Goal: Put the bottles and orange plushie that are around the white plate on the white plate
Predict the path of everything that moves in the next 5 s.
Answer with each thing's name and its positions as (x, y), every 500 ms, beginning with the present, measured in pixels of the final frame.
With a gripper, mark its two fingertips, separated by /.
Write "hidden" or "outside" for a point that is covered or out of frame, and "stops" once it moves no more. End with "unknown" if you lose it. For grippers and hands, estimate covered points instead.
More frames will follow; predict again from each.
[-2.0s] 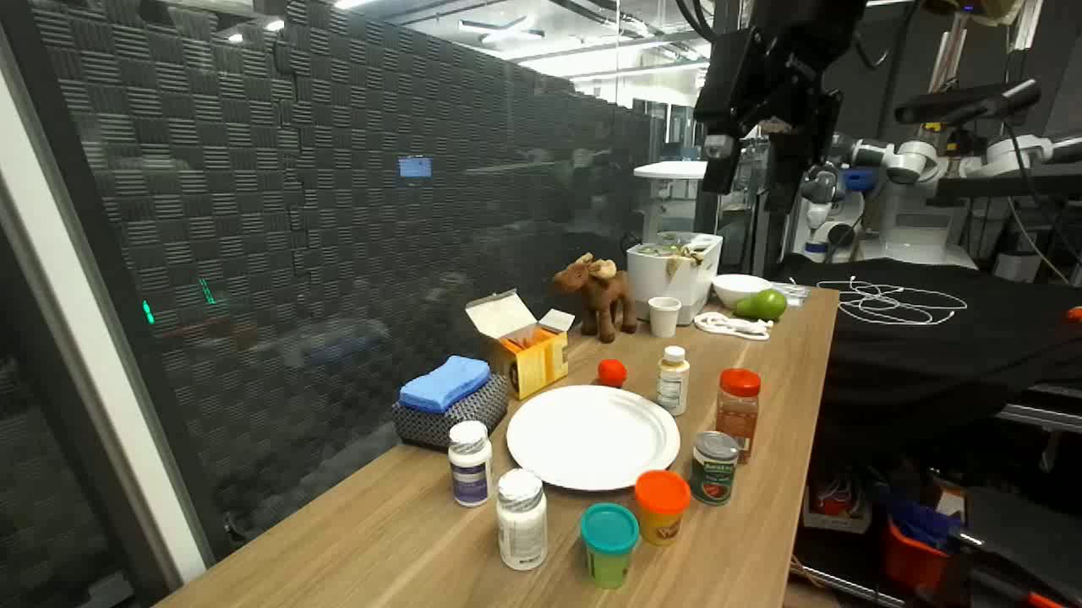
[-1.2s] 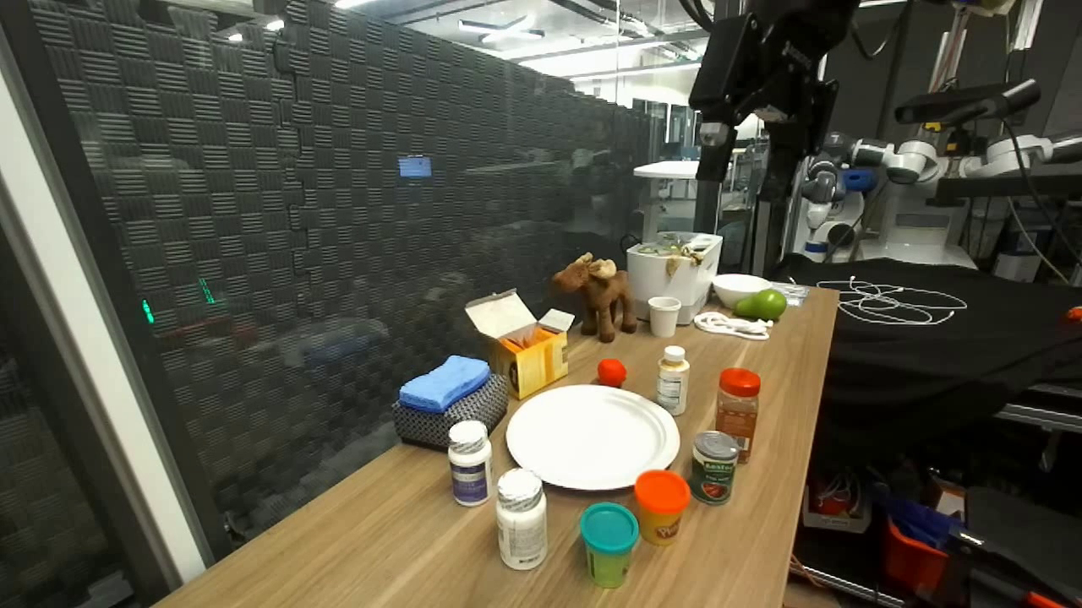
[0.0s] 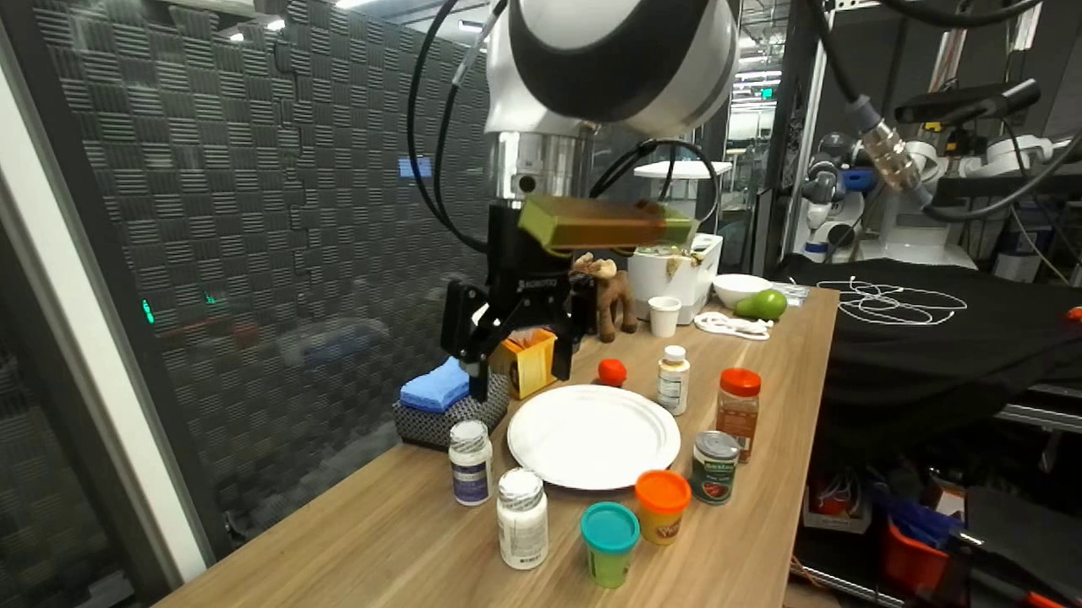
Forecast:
white bottle with purple label: (470, 463) (470, 463) (470, 460) (469, 450) (462, 346) (518, 315) (547, 362) (566, 397) (549, 390) stops
gripper: (559, 376)/(484, 395) (523, 415)/(452, 447) (497, 423)/(438, 452) (481, 425)/(449, 440) (475, 310)/(442, 315) (535, 289)/(505, 293) (571, 322)/(542, 327) (584, 379)/(556, 384) (565, 367)/(537, 371) stops

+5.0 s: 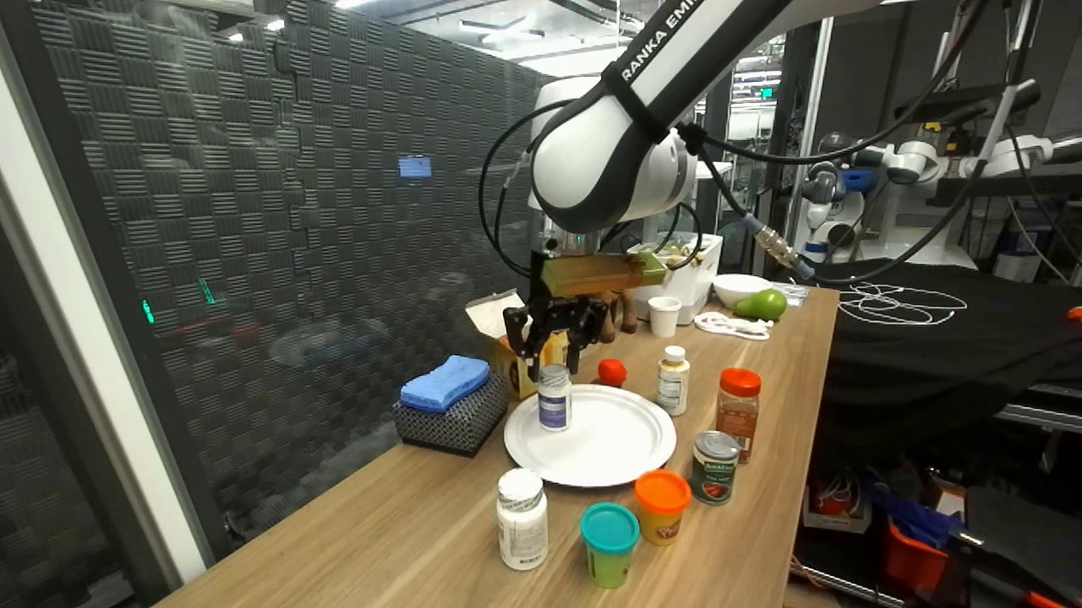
white bottle with white label: (522, 519) (522, 519) (522, 519) (522, 519) (522, 519) (514, 505) (490, 466) (510, 383) (555, 399) (559, 416) (556, 418)
gripper: (571, 372)/(536, 379) (535, 329)/(469, 341) (551, 399)/(475, 429) (579, 459)/(506, 507) (569, 473)/(504, 526) (537, 473)/(506, 498) (510, 427)/(475, 444) (531, 349)/(498, 357) (571, 367)/(541, 377) (574, 385)/(546, 397) (566, 388)/(539, 400)

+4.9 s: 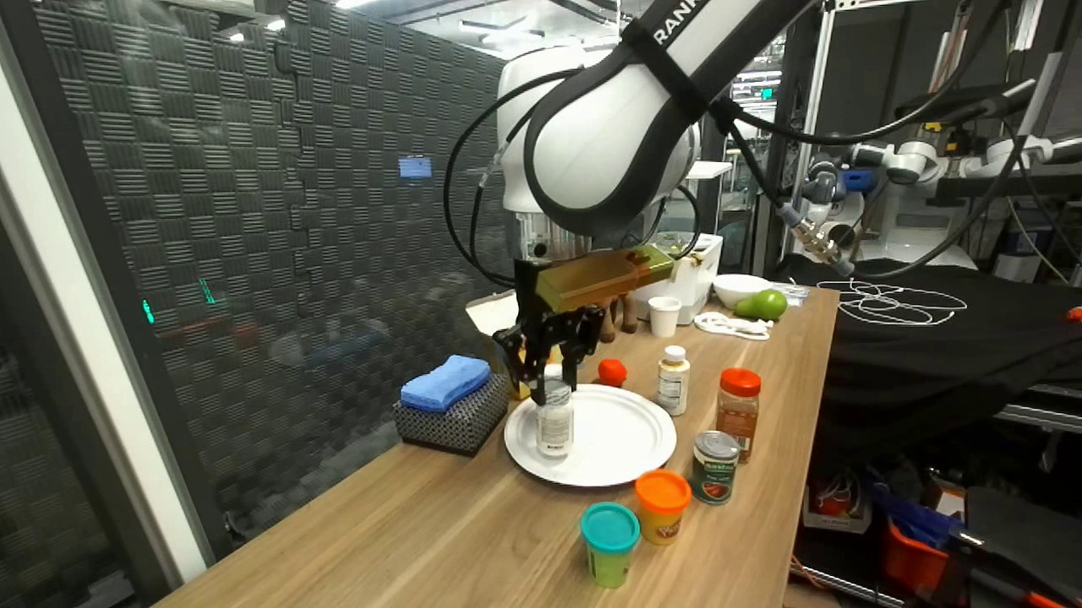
green tub with teal lid: (609, 544) (609, 544) (609, 544) (609, 544) (609, 544) (609, 544) (609, 544) (608, 545) (602, 532) (585, 471) (579, 418)
gripper: (569, 389)/(541, 401) (566, 383)/(529, 399) (559, 363)/(498, 388) (574, 357)/(504, 386) (601, 388)/(529, 426) (609, 403)/(541, 447) (625, 469)/(567, 530) (624, 493)/(568, 560) (615, 517)/(584, 555) (583, 466)/(547, 495) (594, 400)/(558, 419)

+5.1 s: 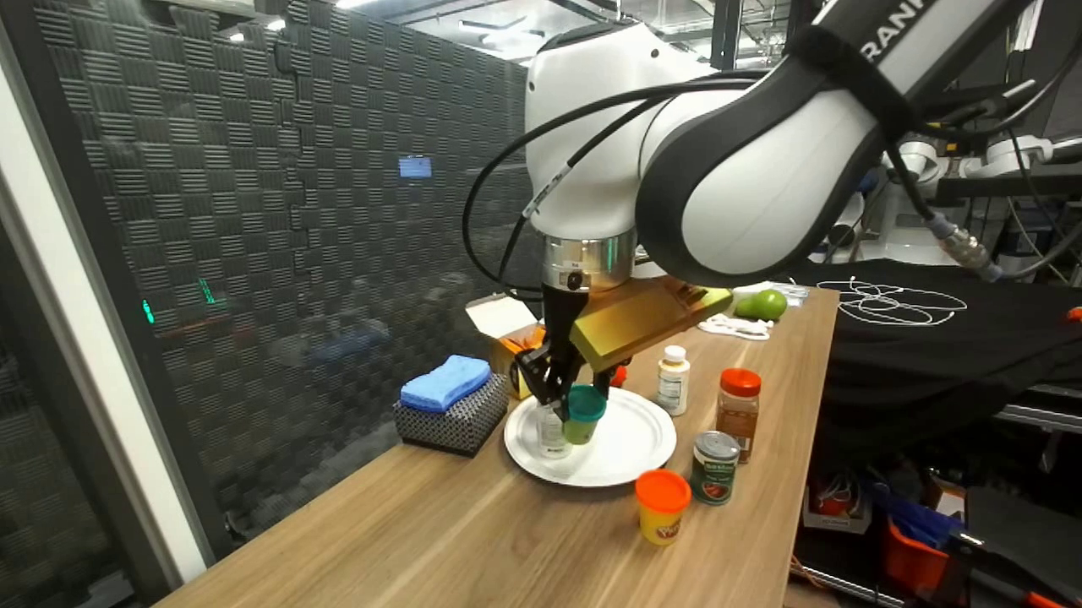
green tub with teal lid: (582, 414) (603, 392) (620, 393) (605, 404) (598, 400) stops
gripper: (597, 397)/(562, 415) (618, 377)/(584, 391) (634, 377)/(604, 393) (617, 390)/(590, 406) (610, 382)/(585, 398) (608, 369)/(567, 397) (604, 347)/(560, 381) (622, 355)/(564, 386) (682, 455)/(613, 496) (699, 467)/(629, 508) (703, 458)/(636, 496)

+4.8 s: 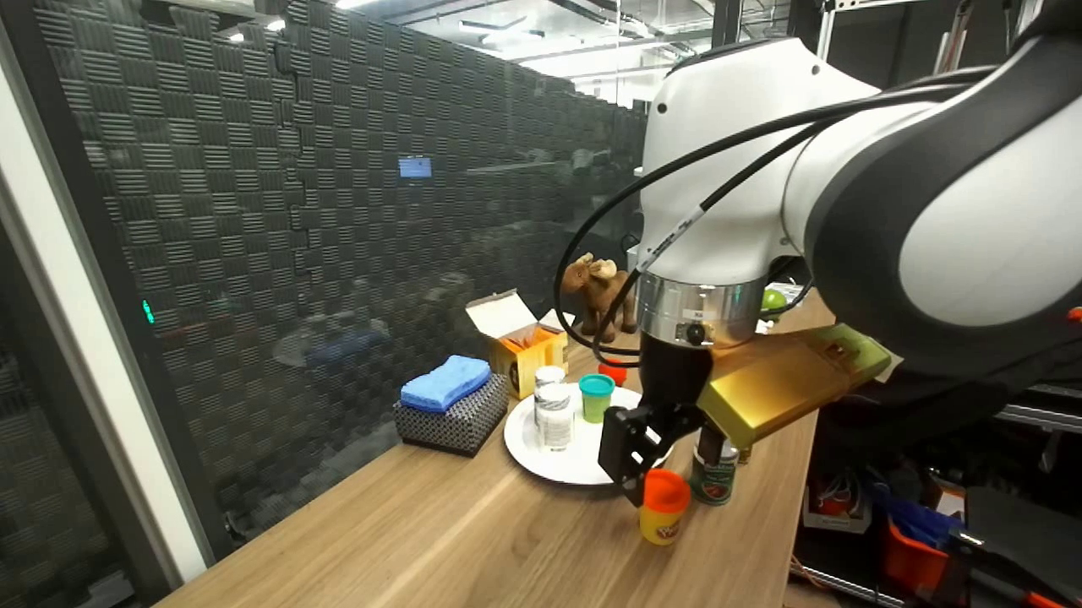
yellow tub with orange lid: (661, 507) (661, 507) (662, 507) (655, 493) (632, 461) (620, 452) (607, 444) stops
gripper: (703, 460)/(634, 498) (698, 459)/(634, 497) (680, 482)/(635, 511) (674, 483)/(639, 506) (642, 432)/(605, 450) (625, 403)/(590, 420) (620, 424)/(588, 442) (613, 430)/(582, 448) (613, 400)/(559, 437) (653, 372)/(605, 417) (698, 391)/(663, 438)

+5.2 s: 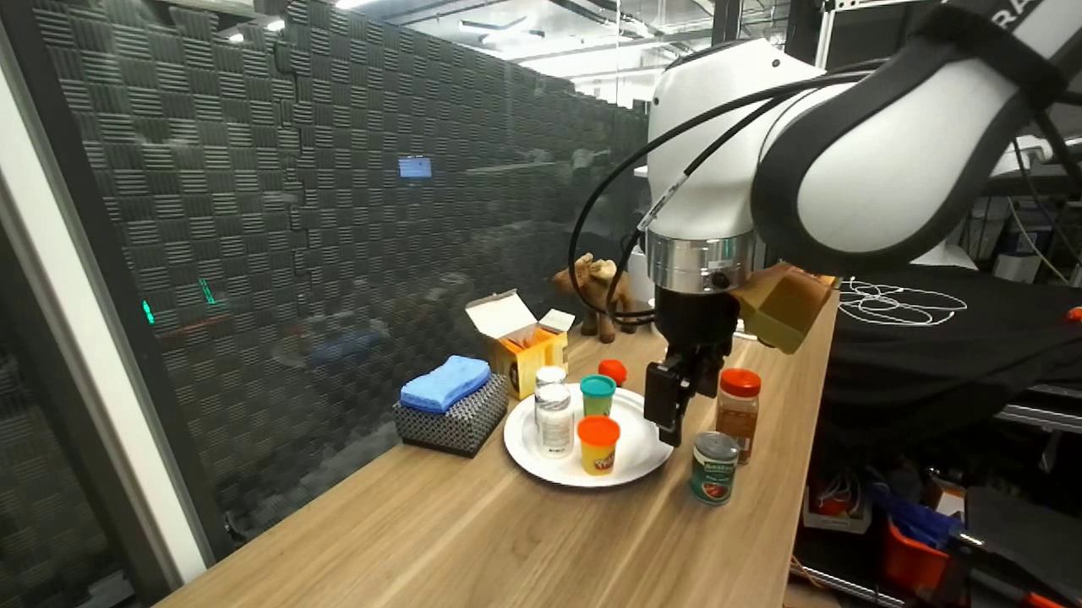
tin can with green label: (713, 468) (713, 468) (713, 468) (713, 469) (691, 455) (655, 426) (643, 417) (637, 421) (633, 427) stops
gripper: (704, 395)/(671, 441) (712, 418)/(684, 462) (717, 429)/(692, 471) (715, 445)/(702, 469) (699, 433)/(685, 457) (659, 401)/(642, 422) (645, 390)/(627, 410) (645, 399)/(628, 419) (638, 405)/(621, 423) (642, 402)/(619, 424) (644, 386)/(608, 418)

